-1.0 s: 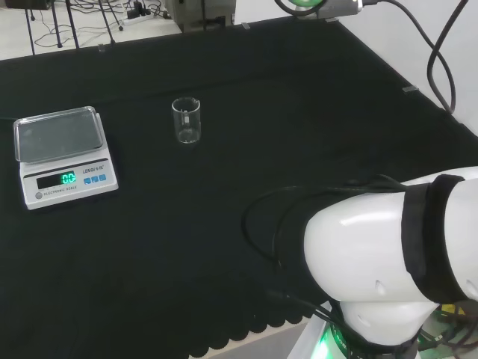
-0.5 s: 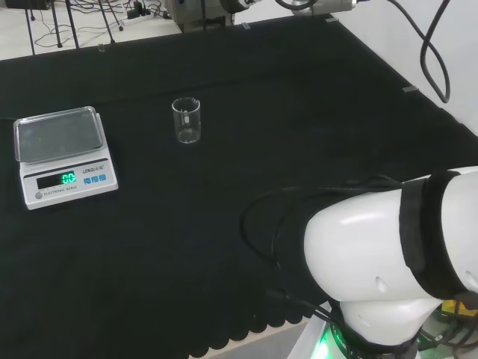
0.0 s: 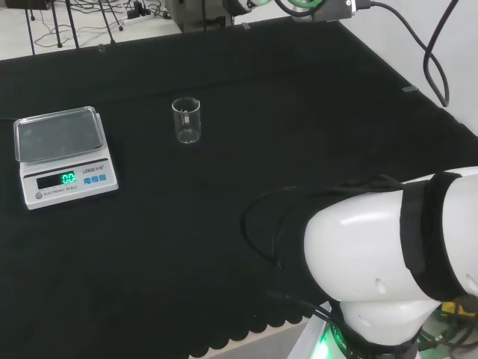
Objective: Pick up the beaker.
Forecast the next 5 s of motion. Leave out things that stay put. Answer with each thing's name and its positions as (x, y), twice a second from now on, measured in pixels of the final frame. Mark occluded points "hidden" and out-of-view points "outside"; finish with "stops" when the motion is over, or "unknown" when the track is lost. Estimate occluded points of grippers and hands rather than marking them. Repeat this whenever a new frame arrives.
robot's hand: outside outside (196, 46) (168, 57) (156, 75) (164, 78) (172, 86) (178, 99) (183, 108) (184, 113) (190, 124)

